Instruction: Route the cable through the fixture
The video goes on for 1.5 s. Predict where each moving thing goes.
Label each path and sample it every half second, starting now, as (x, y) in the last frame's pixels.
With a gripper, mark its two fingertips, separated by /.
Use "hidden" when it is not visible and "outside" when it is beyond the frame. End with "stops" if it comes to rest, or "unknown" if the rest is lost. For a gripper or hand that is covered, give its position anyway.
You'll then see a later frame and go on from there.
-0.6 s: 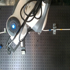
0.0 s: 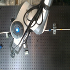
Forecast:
white cable with colored marks: (35, 30) (34, 30) (34, 29) (33, 29)
robot's right gripper: (26, 32)/(26, 32) (26, 31)/(26, 31) (22, 30)/(23, 29) (18, 29)/(19, 28)

